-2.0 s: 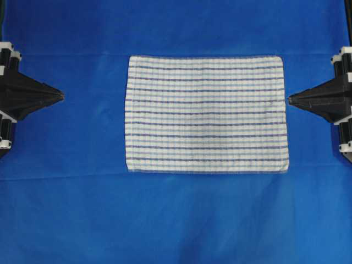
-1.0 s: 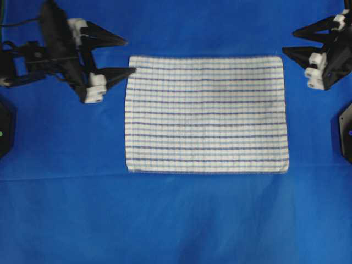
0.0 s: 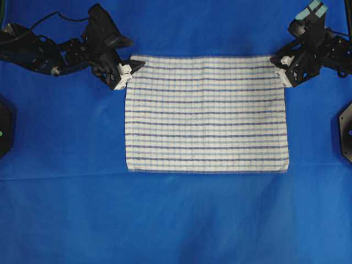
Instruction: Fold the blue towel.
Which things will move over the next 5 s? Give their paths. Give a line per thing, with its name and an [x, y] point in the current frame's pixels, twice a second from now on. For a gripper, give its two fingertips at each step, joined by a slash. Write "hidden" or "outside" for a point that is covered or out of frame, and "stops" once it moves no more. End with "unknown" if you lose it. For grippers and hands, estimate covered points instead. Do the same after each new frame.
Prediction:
blue-striped white towel: [206, 114] [206, 114] [207, 113] [207, 120] [206, 132] [207, 136] [207, 141] stops
robot's left gripper: [132, 44]/[144, 65] [137, 55]/[139, 58] [136, 55]/[137, 58] [140, 65]/[141, 68] [139, 117]/[140, 120] [134, 151]/[134, 155] [134, 152]/[134, 155] [133, 140]/[134, 166] [133, 112]/[137, 137] [133, 113]/[137, 137] [131, 112]/[135, 133]
robot's right gripper: [271, 66]/[288, 50] [275, 61]/[283, 53] [279, 52]/[286, 44] [283, 66]/[290, 58] [286, 108]/[291, 99] [291, 142]/[294, 132] [290, 146]/[293, 136] [283, 161]/[290, 131] [280, 127]/[292, 100] [279, 121]/[293, 95] [274, 121]/[288, 97]

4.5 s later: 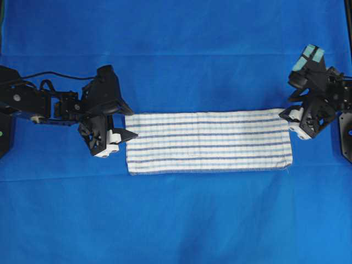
blue-striped white towel: [208, 142] [208, 142] [208, 141] [209, 139] [214, 130] [220, 121] [211, 106] [204, 99] [218, 99] [243, 99] [220, 111]
robot's left gripper: [133, 112]/[137, 137] [131, 112]/[135, 133] [132, 121]/[132, 124] [132, 118]/[133, 122] [129, 117]/[130, 121] [142, 135]/[142, 139] [177, 173]/[177, 177] [201, 189]/[201, 193] [214, 189]/[214, 194] [246, 186]/[245, 190] [208, 185]/[207, 189]
robot's right gripper: [279, 121]/[293, 96] [274, 121]/[288, 97] [277, 118]/[282, 109] [276, 110]/[281, 101] [291, 101]/[296, 91] [276, 98]/[281, 87] [242, 43]/[249, 33] [205, 16]/[212, 5] [210, 16]/[217, 6] [243, 20]/[251, 10] [205, 29]/[211, 19]

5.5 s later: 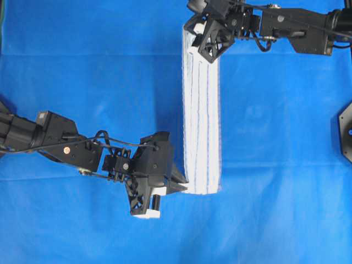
blue-striped white towel: [202, 111] [198, 111] [190, 116] [190, 116] [190, 116] [190, 116] [190, 116] [190, 115] [190, 115] [187, 101] [187, 91]
robot's left gripper: [187, 186]/[186, 190] [188, 179]/[186, 193] [167, 146]/[163, 180] [140, 82]/[142, 117] [134, 71]/[138, 105] [150, 39]/[161, 71] [156, 26]/[172, 52] [160, 27]/[173, 47] [166, 39]/[168, 41] [170, 19]/[171, 22] [171, 11]/[173, 14]
robot's right gripper: [184, 30]/[189, 20] [179, 39]/[194, 11] [196, 39]/[210, 11] [230, 72]/[239, 39] [242, 84]/[250, 51] [226, 57]/[241, 28] [211, 51]/[227, 28] [208, 50]/[223, 30] [209, 48]/[215, 40] [212, 37]/[218, 29] [211, 22]/[217, 14]

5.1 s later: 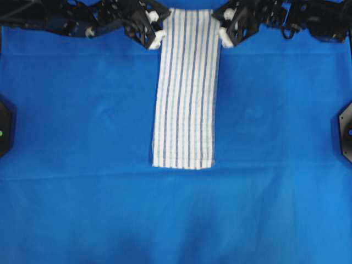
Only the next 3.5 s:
blue-striped white towel: [187, 89] [186, 105] [185, 121] [185, 126] stops
robot's left gripper: [171, 9]/[173, 12] [171, 41]/[172, 44] [162, 111]/[163, 114] [159, 142]/[159, 146] [155, 146]/[155, 150] [155, 137]/[156, 157] [143, 125]/[143, 150] [100, 112]/[96, 140]
robot's right gripper: [212, 16]/[219, 8] [210, 45]/[216, 35] [213, 107]/[216, 96] [214, 136]/[217, 125] [211, 146]/[213, 135] [208, 150]/[211, 132] [208, 146]/[214, 113] [263, 128]/[266, 89]

